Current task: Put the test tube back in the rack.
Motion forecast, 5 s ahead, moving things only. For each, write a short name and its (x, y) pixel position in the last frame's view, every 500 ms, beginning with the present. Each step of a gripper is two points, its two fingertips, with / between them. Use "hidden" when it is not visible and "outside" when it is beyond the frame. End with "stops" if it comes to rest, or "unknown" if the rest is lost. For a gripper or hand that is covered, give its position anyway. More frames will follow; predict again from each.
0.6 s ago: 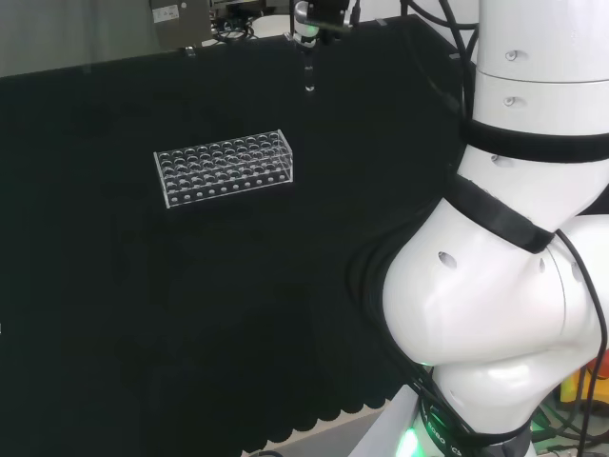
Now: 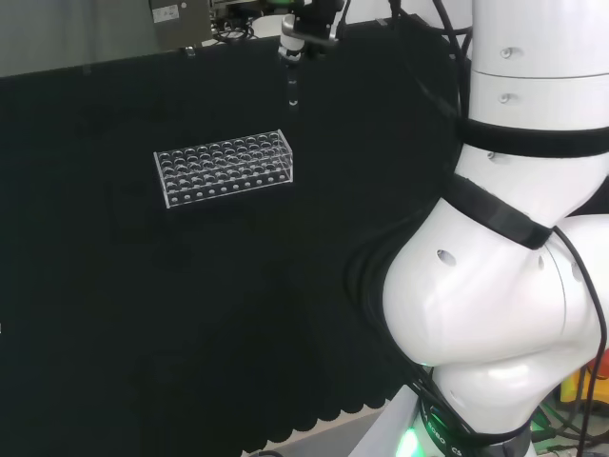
clear test tube: (292, 84) (285, 99) (280, 112) (279, 116) (278, 119) (277, 123) (278, 127) (278, 135) (276, 141) (277, 150) (275, 157)
robot gripper: (289, 66)/(304, 58) (283, 81)/(298, 74) (278, 94)/(293, 87) (276, 97)/(292, 90) (275, 100)/(290, 94) (274, 104)/(290, 97) (276, 109)/(291, 102) (277, 117)/(292, 111) (274, 123)/(291, 117) (276, 135)/(292, 128) (274, 142)/(290, 136)

